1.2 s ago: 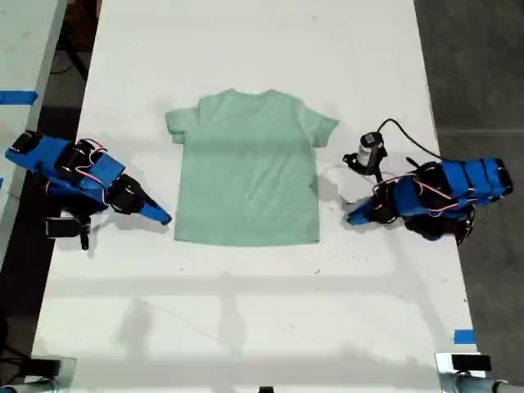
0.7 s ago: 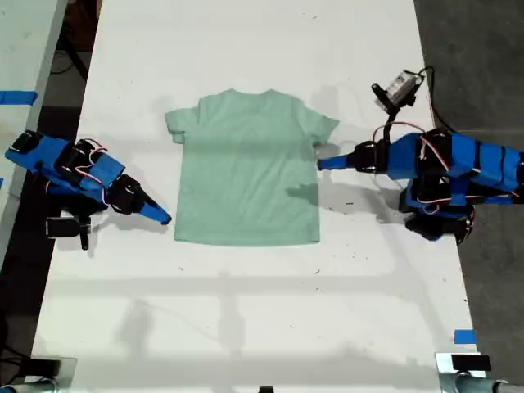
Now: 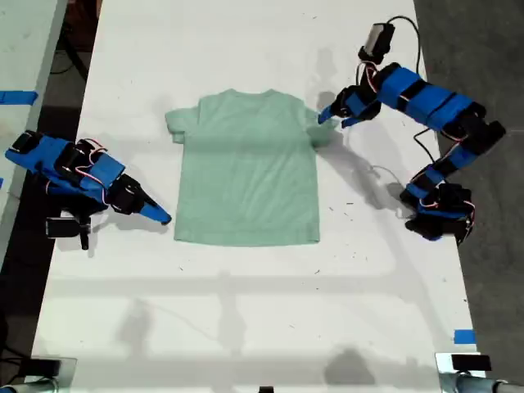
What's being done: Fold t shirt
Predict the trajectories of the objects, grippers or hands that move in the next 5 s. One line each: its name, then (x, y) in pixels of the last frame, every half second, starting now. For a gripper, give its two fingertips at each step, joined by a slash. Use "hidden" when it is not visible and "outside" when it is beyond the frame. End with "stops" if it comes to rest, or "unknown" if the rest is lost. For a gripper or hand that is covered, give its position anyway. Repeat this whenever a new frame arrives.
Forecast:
robot's right gripper: (342, 122)/(327, 116) (339, 125)/(324, 121) (341, 127)/(340, 127) (307, 122)/(305, 122) (273, 132)/(271, 131) (282, 125)/(265, 122) (347, 183)/(346, 182) (346, 203)/(344, 204) (350, 188)/(347, 187) stops

